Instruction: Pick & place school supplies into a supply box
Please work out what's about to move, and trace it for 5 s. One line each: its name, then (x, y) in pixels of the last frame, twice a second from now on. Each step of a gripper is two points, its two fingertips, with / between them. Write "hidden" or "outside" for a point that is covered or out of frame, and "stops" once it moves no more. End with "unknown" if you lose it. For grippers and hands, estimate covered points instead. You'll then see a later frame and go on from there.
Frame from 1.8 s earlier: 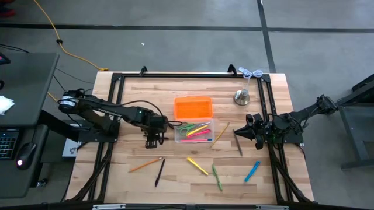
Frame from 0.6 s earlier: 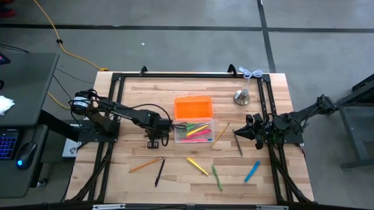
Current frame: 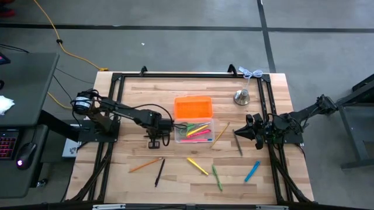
dark brown pencil: (156, 137) (155, 137) (162, 135) (167, 131) (167, 129) (163, 128) (165, 125) (173, 125) (183, 125) (188, 125) (194, 126)
robot's left gripper: (158, 137)/(158, 138) (156, 138)/(156, 138) (160, 138)/(160, 139) (168, 130)/(168, 130) (169, 132)/(169, 132) (162, 126)/(161, 127) (162, 126)/(162, 127) (178, 125)/(178, 125) (184, 126)/(185, 126) (189, 125)/(189, 126) (194, 126)/(194, 127)

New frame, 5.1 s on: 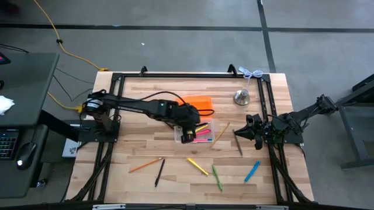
dark brown pencil: (195, 126) (196, 129) (196, 132) (196, 134) (196, 137) stops
robot's left gripper: (195, 126)/(196, 127) (194, 131)/(194, 131) (195, 131)/(195, 132) (195, 133)/(195, 134) (195, 132)/(195, 135) (199, 130)/(199, 134) (199, 120)/(199, 125) (188, 117)/(188, 121) (188, 109)/(189, 114) (187, 113)/(188, 118) (178, 119)/(179, 124)

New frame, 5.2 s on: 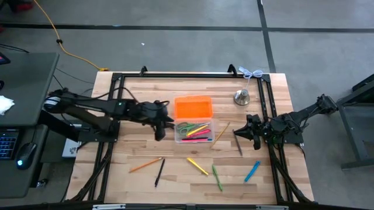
robot's left gripper: (174, 120)/(175, 125) (163, 121)/(164, 125) (157, 123)/(157, 127) (154, 129)/(154, 133) (153, 132)/(152, 136) stops
robot's right gripper: (234, 134)/(234, 133) (234, 135)/(234, 135) (235, 136)/(235, 136) (240, 138)/(240, 137) (234, 142)/(234, 142) (233, 142)/(233, 142) (236, 140)/(236, 140) (235, 139)/(235, 138) (236, 140)/(236, 140) (234, 139)/(237, 139) (233, 138)/(237, 137)

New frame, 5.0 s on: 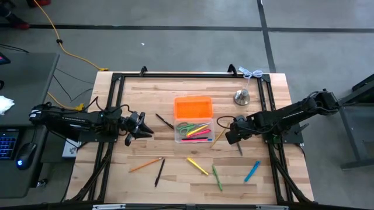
gray pencil: (238, 142) (238, 142) (238, 142) (239, 142) (239, 142) (238, 141) (235, 138) (227, 130) (226, 123) (234, 127) (237, 130)
robot's right gripper: (233, 138)/(237, 137) (233, 142)/(237, 140) (235, 143)/(239, 141) (237, 141)/(238, 141) (238, 141)/(238, 141) (237, 140)/(237, 140) (234, 138)/(234, 138) (225, 127)/(225, 127) (223, 120)/(223, 120) (234, 125)/(234, 125) (237, 128)/(237, 128)

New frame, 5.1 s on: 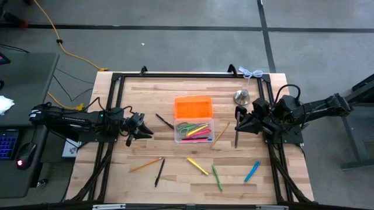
gray pencil: (237, 130) (227, 123) (212, 124) (199, 121) (194, 118) (192, 119) (191, 119) (191, 121) (191, 124) (192, 127) (192, 130)
robot's right gripper: (237, 128)/(237, 128) (227, 121)/(227, 121) (211, 125)/(211, 125) (197, 118)/(197, 118) (190, 117)/(190, 117) (190, 118)/(190, 118) (191, 122)/(191, 122) (192, 125)/(192, 125) (193, 127)/(193, 127) stops

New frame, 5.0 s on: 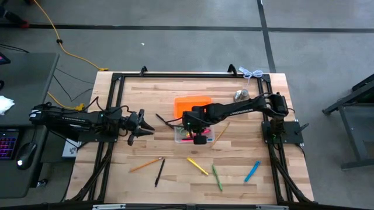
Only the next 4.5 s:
gray pencil: (192, 130) (194, 133) (196, 135) (197, 136) (198, 136) stops
robot's right gripper: (193, 129)/(193, 129) (196, 131)/(196, 131) (196, 133)/(196, 133) (195, 134)/(195, 134) (195, 134)/(195, 133) (196, 134)/(196, 131) (204, 128)/(203, 125) (221, 134)/(220, 131) (224, 136)/(222, 133) (223, 131)/(221, 128)

